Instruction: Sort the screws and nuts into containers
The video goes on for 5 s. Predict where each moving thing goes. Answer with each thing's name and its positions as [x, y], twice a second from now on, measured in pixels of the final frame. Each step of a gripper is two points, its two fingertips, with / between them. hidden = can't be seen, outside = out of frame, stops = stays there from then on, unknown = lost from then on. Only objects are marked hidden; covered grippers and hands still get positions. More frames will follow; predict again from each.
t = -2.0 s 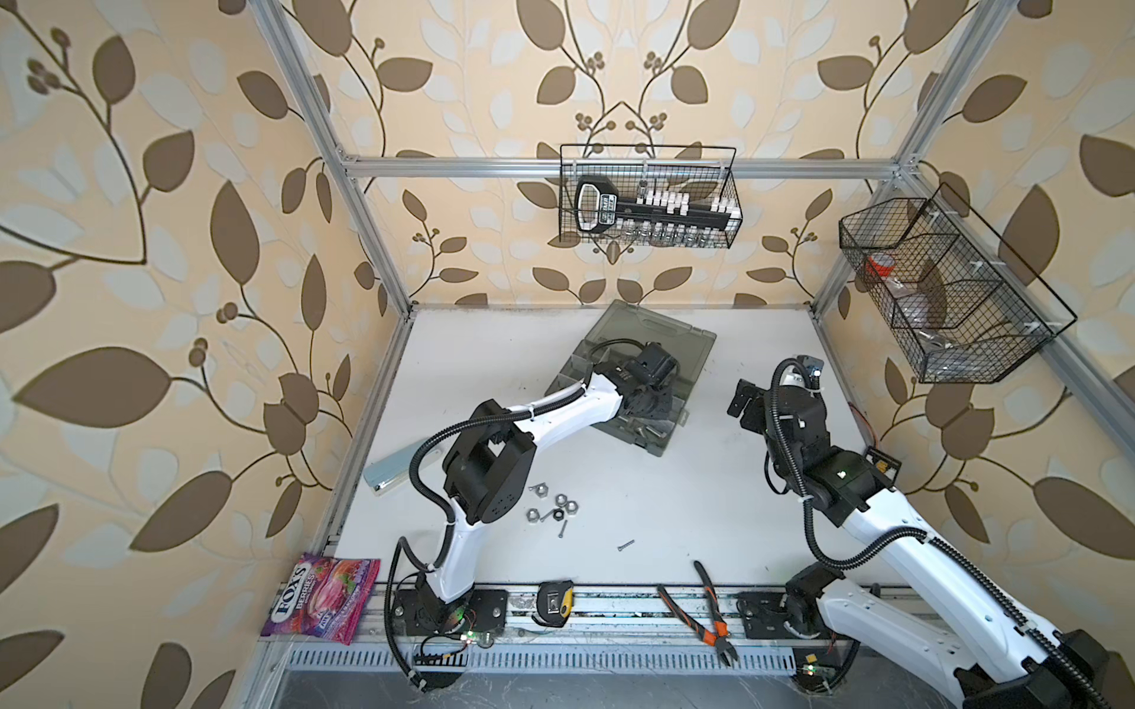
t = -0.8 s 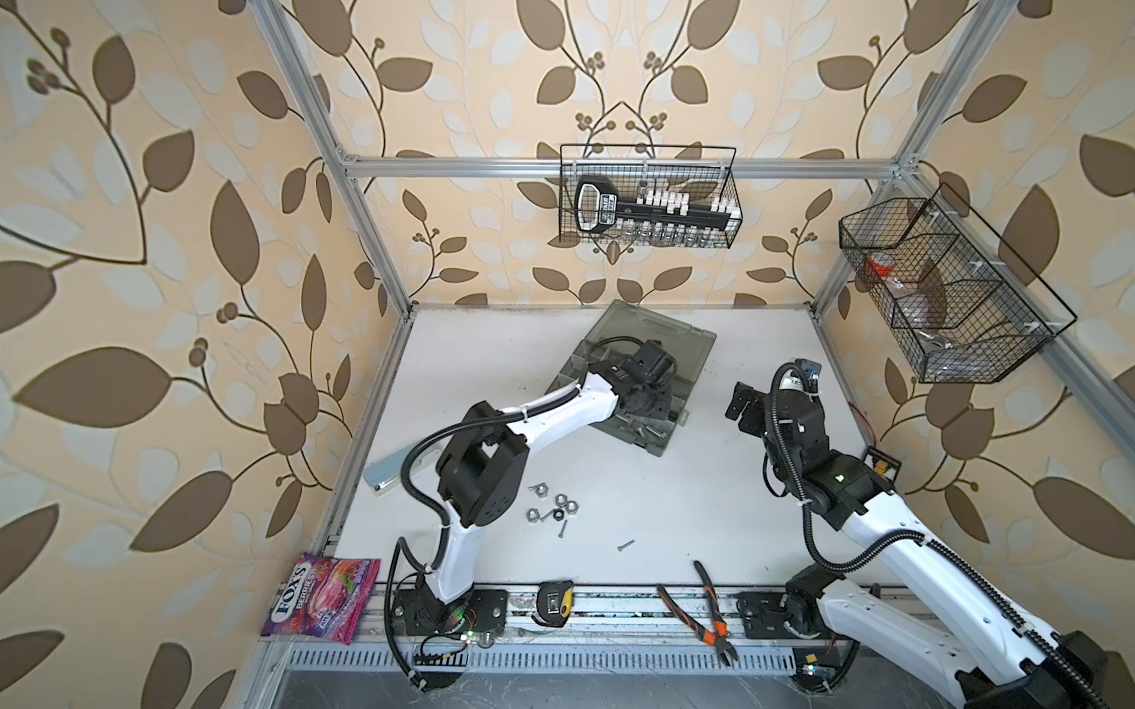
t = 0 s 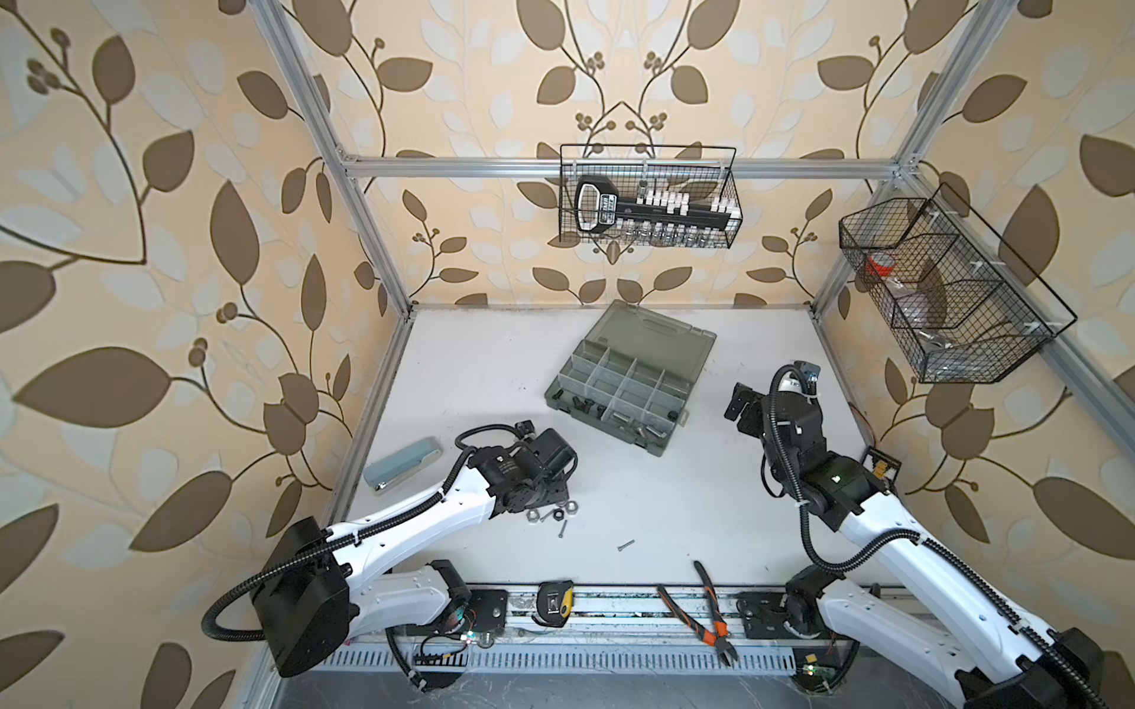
robot's left gripper: [532, 492]/[561, 485] [545, 516]/[563, 512] [551, 517]/[566, 515] [558, 514]/[571, 512] [558, 513]/[573, 511] [557, 511]/[574, 510] [556, 517]/[573, 516] [556, 518]/[571, 517] [560, 516]/[572, 516] [563, 509]/[572, 509] [584, 478]/[593, 478]

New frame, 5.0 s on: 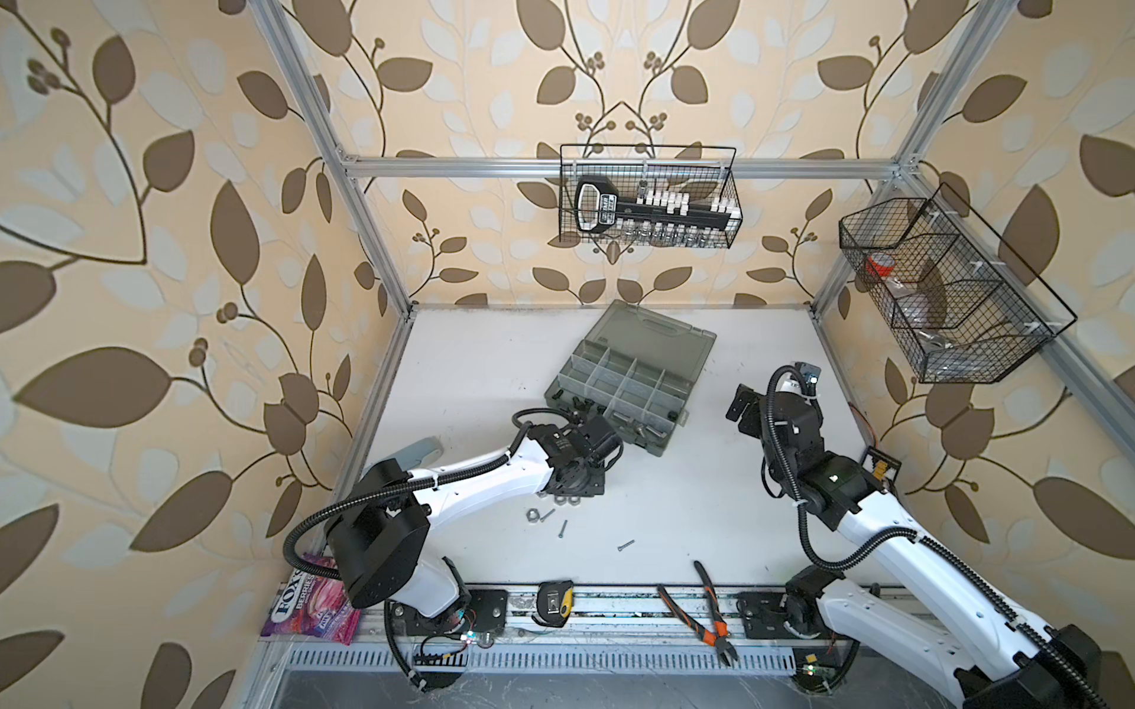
robot's left gripper: [580, 483]/[589, 483] [652, 415]/[661, 417] [663, 403]/[672, 405] [662, 402]/[676, 405] [639, 402]/[660, 405] [524, 405]/[569, 389] [457, 461]/[497, 431] [447, 477]/[484, 441] [451, 483]/[483, 445] stops
robot's right gripper: [741, 388]/[790, 405] [751, 388]/[801, 409] [761, 389]/[812, 411] [757, 392]/[808, 413] [749, 396]/[798, 412] [697, 410]/[733, 412] [602, 468]/[630, 452] [577, 503]/[598, 483] [572, 507]/[588, 490] stops

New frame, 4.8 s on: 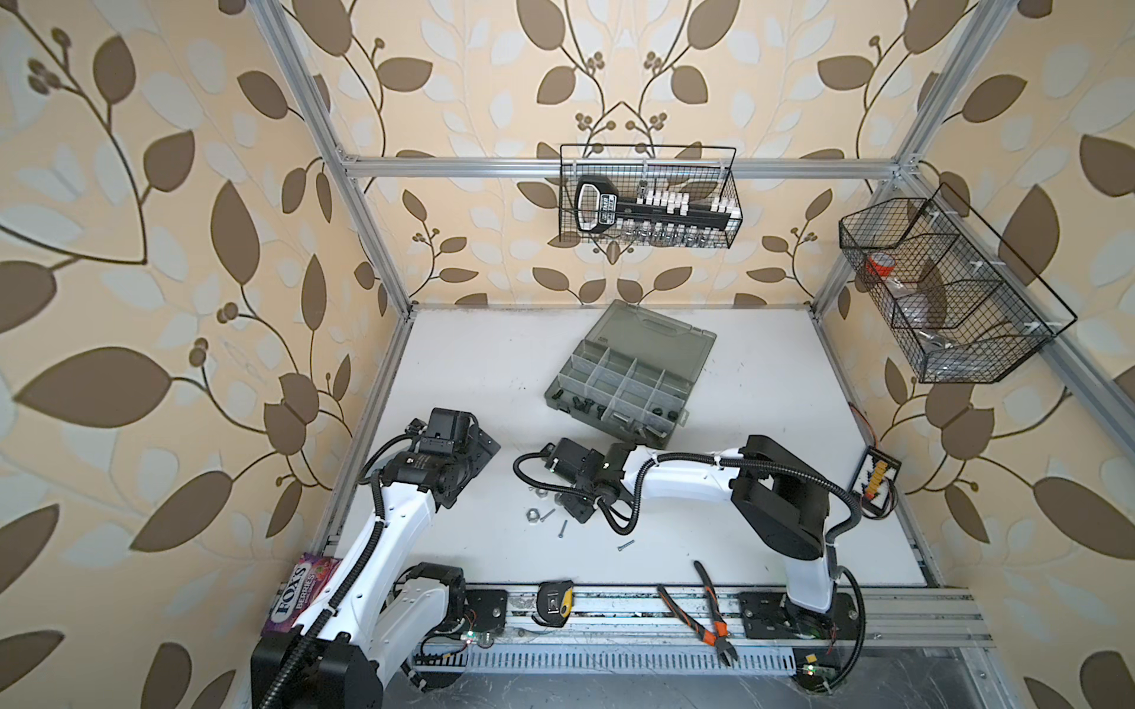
robot's left gripper: [455, 483]/[487, 445] [457, 482]/[490, 446] [469, 485]/[502, 450] [476, 488]/[508, 453] [478, 489]/[510, 455] [490, 496]/[522, 471] [514, 505]/[542, 491] [534, 490]/[554, 483] stops
robot's right gripper: [573, 502]/[579, 495] [583, 477]/[590, 471] [615, 413]/[624, 410] [630, 386]/[638, 383] [631, 394]/[642, 391] [630, 393]/[643, 389] [639, 383]/[669, 377] [653, 382]/[697, 377] stops

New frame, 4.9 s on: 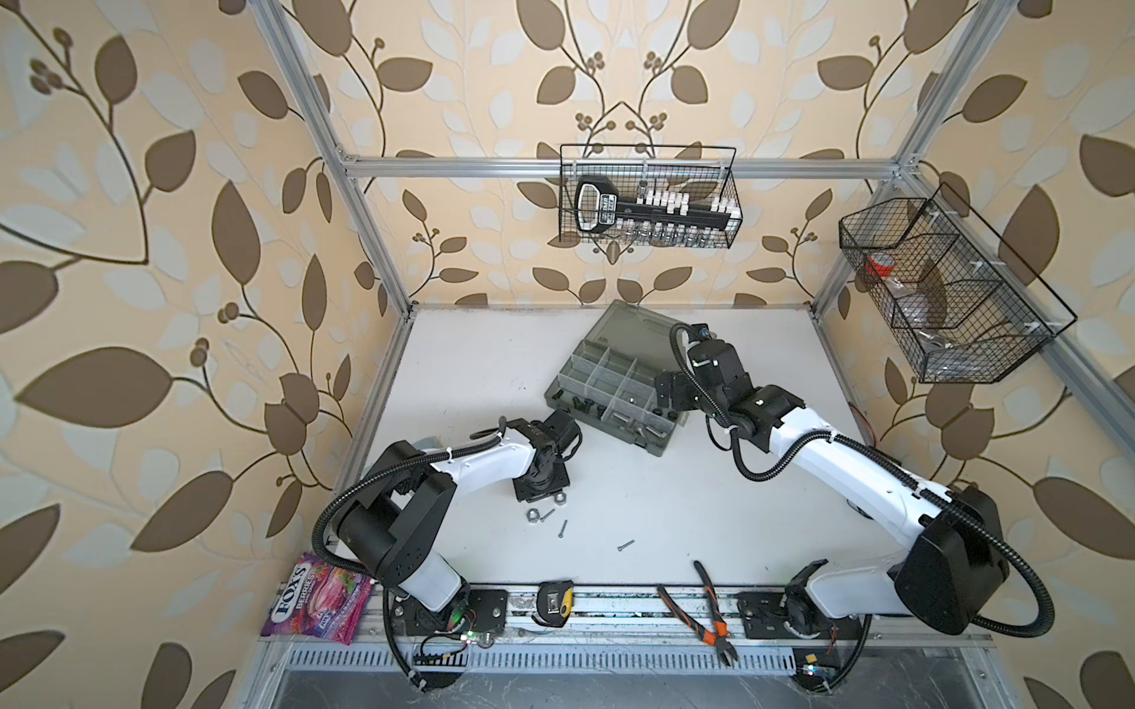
robot's left gripper: [540, 493]/[551, 490] [546, 482]/[557, 478] [577, 431]/[587, 428] [618, 386]/[628, 385] [632, 391]/[643, 390] [630, 395]/[648, 393] [584, 384]/[619, 378] [477, 454]/[518, 425] [438, 492]/[473, 453] stops
robot's right gripper: [656, 381]/[701, 376] [656, 381]/[702, 376] [669, 377]/[715, 377] [684, 371]/[733, 374] [684, 373]/[733, 377] [684, 374]/[733, 378] [659, 392]/[702, 388] [590, 461]/[622, 443] [558, 498]/[579, 479] [555, 501]/[570, 487] [554, 503]/[567, 490]

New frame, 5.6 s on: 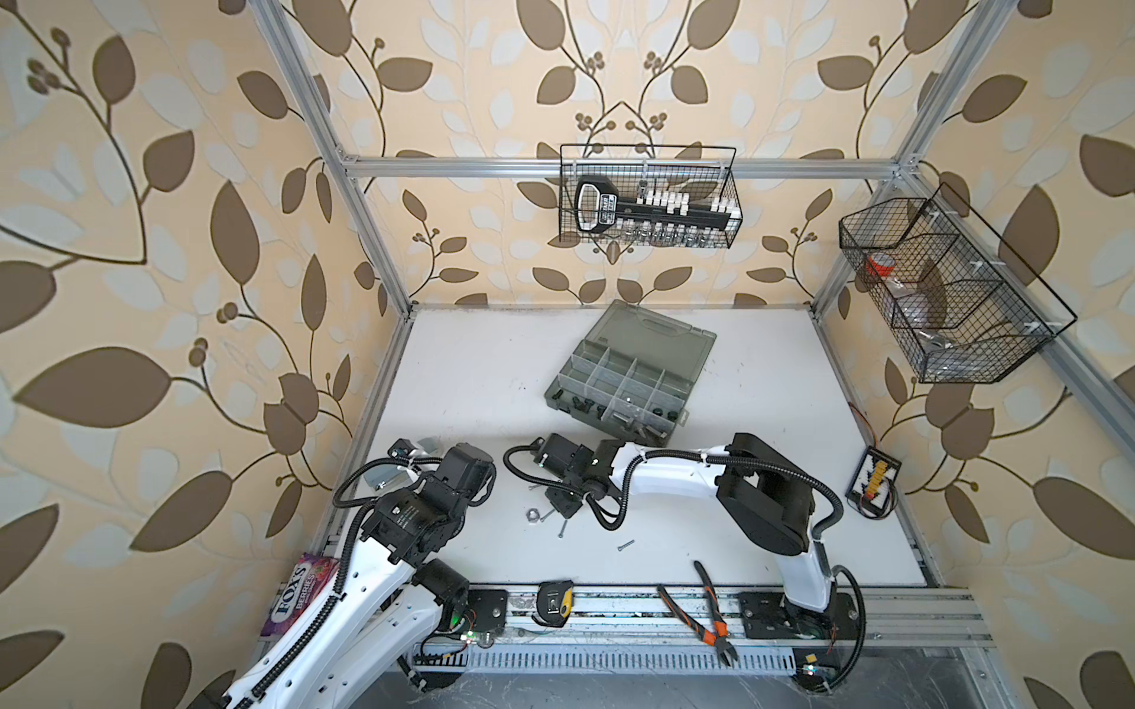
robot's left gripper: [437, 496]/[474, 457] [437, 496]/[474, 457] [437, 496]/[474, 457] [443, 492]/[481, 455] [452, 490]/[492, 456] [456, 490]/[495, 456] [472, 498]/[514, 470] [503, 507]/[538, 489] [514, 518]/[540, 507] stops
robot's right gripper: [556, 501]/[567, 490] [559, 501]/[568, 491] [564, 496]/[572, 489] [597, 426]/[606, 421] [635, 384]/[644, 381] [634, 392]/[643, 390] [631, 392]/[646, 388] [636, 373]/[669, 367] [649, 380]/[693, 375] stops

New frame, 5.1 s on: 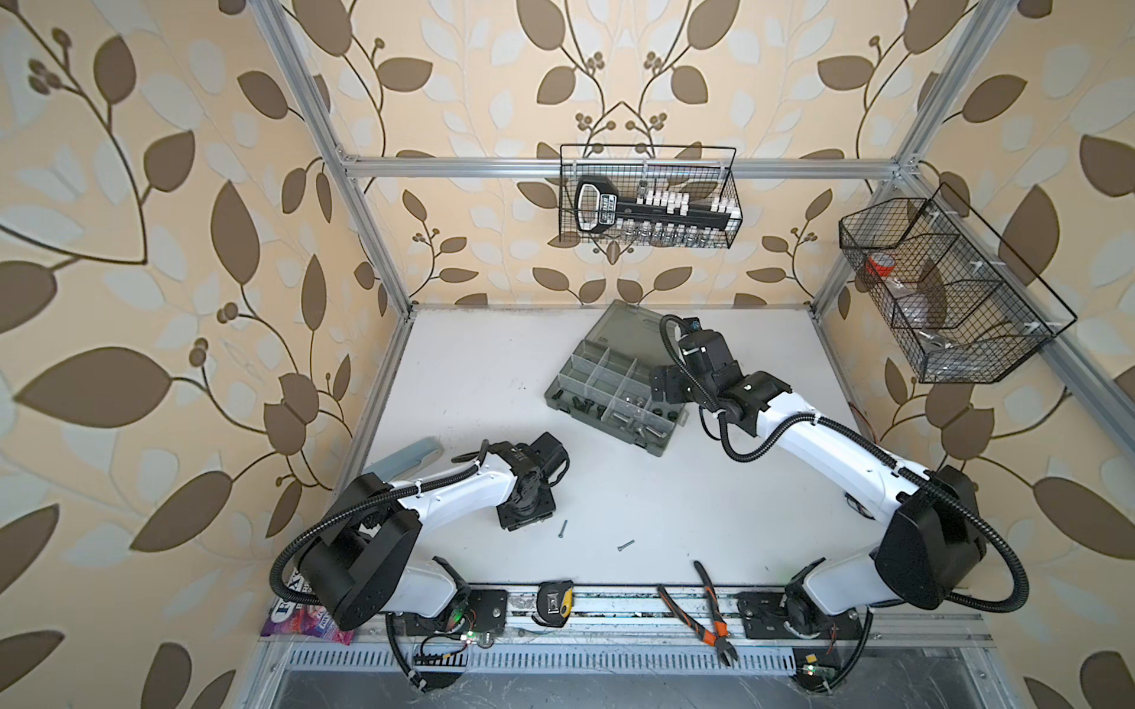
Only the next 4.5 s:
robot's left gripper: [521, 521]/[540, 514] [526, 519]/[537, 515] [530, 494]/[540, 490] [585, 418]/[595, 416] [625, 383]/[634, 382] [633, 389]/[643, 388] [633, 393]/[649, 392] [595, 397]/[621, 397] [527, 466]/[558, 473] [522, 480]/[547, 486]
robot's right gripper: [651, 377]/[696, 373] [652, 376]/[697, 372] [661, 370]/[707, 368] [683, 371]/[732, 373] [691, 371]/[740, 377] stops

